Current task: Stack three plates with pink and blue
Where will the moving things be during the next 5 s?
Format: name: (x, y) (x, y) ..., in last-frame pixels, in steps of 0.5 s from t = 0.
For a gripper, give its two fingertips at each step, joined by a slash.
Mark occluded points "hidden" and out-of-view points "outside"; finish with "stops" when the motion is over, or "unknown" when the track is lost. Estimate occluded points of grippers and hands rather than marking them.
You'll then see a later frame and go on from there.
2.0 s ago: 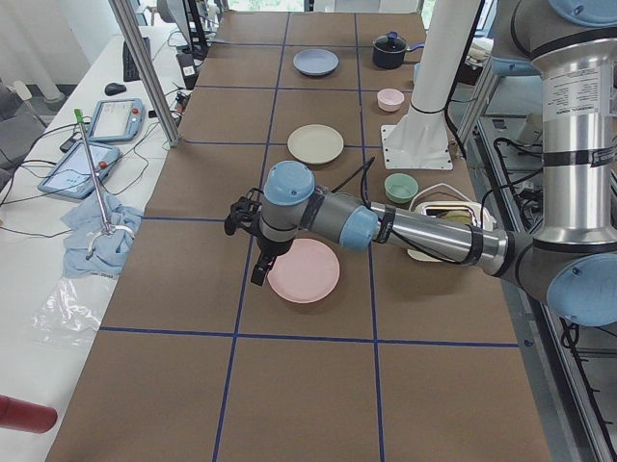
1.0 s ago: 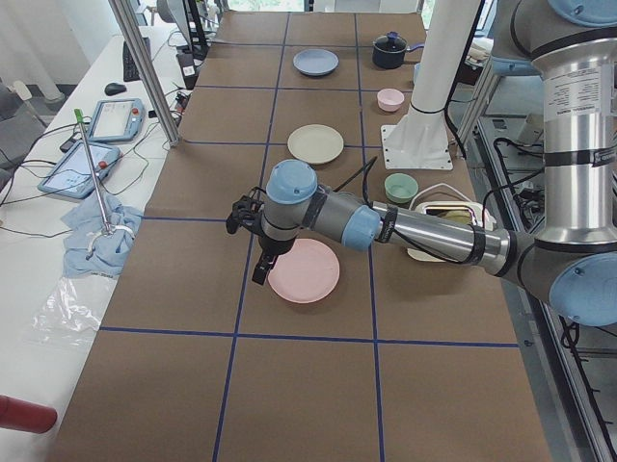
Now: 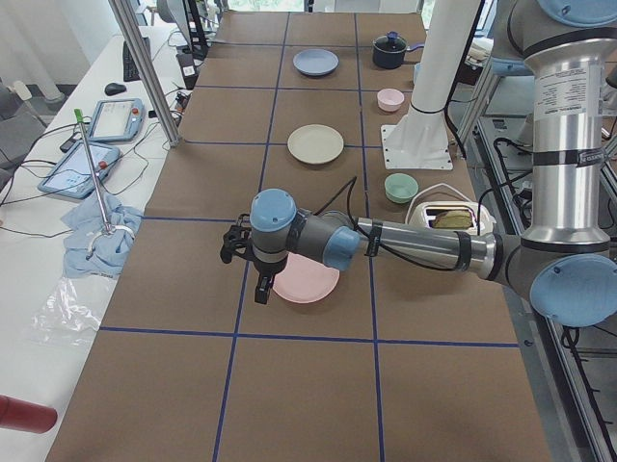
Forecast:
pink plate: (303, 270) (303, 270) (303, 270) (303, 270) (303, 270) (303, 270) (299, 252) (293, 216) (299, 188) (308, 161) (318, 134)
robot's left gripper: (264, 298)/(274, 267) (271, 304)/(279, 275) (286, 298)/(292, 270) (292, 307)/(298, 280) (294, 311)/(299, 287) (297, 307)/(301, 291) (299, 293)/(300, 291) (287, 247)/(287, 245) (294, 193)/(294, 191) (312, 156)/(312, 155) (319, 152)/(319, 151)

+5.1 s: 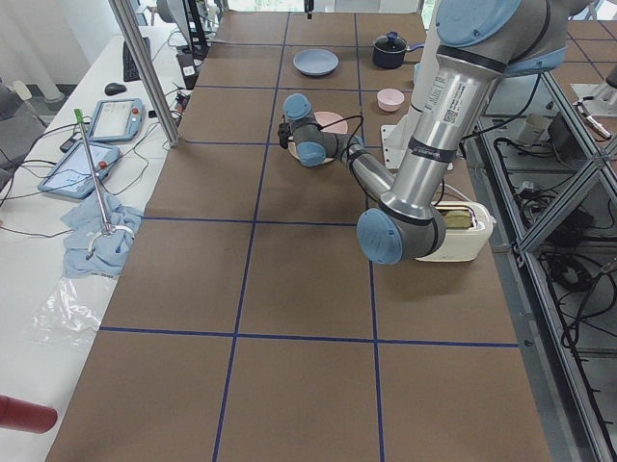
robot's left gripper: (319, 152)/(319, 151) (319, 152)/(319, 151) (317, 152)/(317, 151) (316, 158)/(316, 144) (308, 153)/(309, 135) (299, 156)/(299, 138) stops
robot's right gripper: (310, 21)/(307, 15) (310, 21)/(307, 15) (310, 21)/(307, 15) (310, 21)/(307, 15) (311, 25)/(309, 19) (312, 35)/(311, 29) (310, 45)/(310, 39) (313, 51)/(313, 46) (314, 53)/(314, 49) (315, 55)/(315, 51) (314, 55)/(314, 54)

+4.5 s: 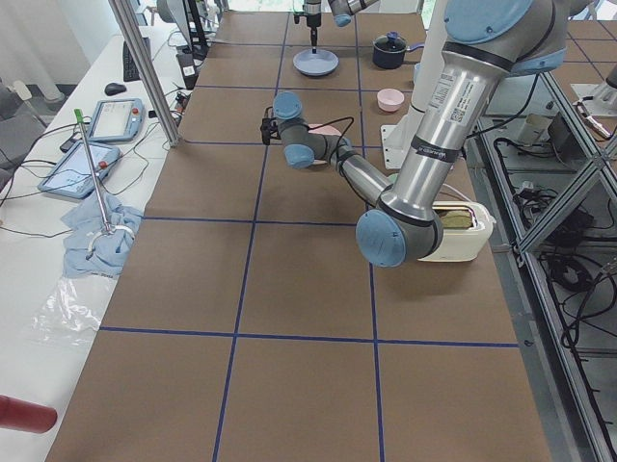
blue plate: (315, 63) (313, 64) (308, 69) (295, 83) (295, 100) (307, 119) (317, 135) (316, 138) stops
robot's left gripper: (298, 157)/(298, 140) (298, 157)/(298, 139) (296, 157)/(296, 139) (289, 171)/(291, 153) (283, 179)/(285, 161) (275, 184)/(279, 166) (275, 185)/(278, 167) (275, 185)/(278, 167) (275, 185)/(279, 168) (275, 194)/(280, 176) (268, 226)/(276, 208)
robot's right gripper: (315, 55)/(315, 51) (314, 55)/(314, 54) (309, 54)/(309, 53) (296, 64)/(296, 64) (306, 99)/(306, 98) (322, 116)/(322, 116) (325, 120)/(325, 120) (324, 122)/(324, 121) (322, 123)/(325, 121) (309, 110)/(315, 105) (299, 81)/(303, 74)

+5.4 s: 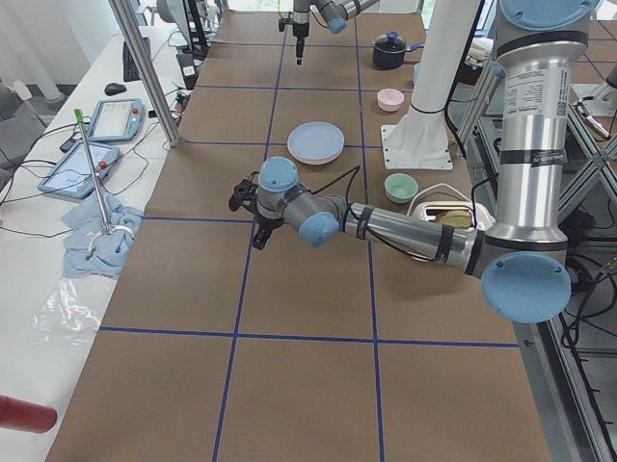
robot's left gripper: (260, 251)/(271, 233) (259, 281)/(275, 258) (260, 302)/(278, 275) (262, 310)/(279, 281) (262, 312)/(278, 283) (259, 315)/(274, 285) (260, 320)/(274, 290) (256, 324)/(268, 291) stops
robot's right gripper: (300, 61)/(301, 54) (300, 34)/(299, 27) (301, 20)/(300, 12) (301, 19)/(300, 11) (300, 18)/(300, 10) (300, 17)/(299, 10) (303, 18)/(302, 10) (307, 18)/(307, 11) stops

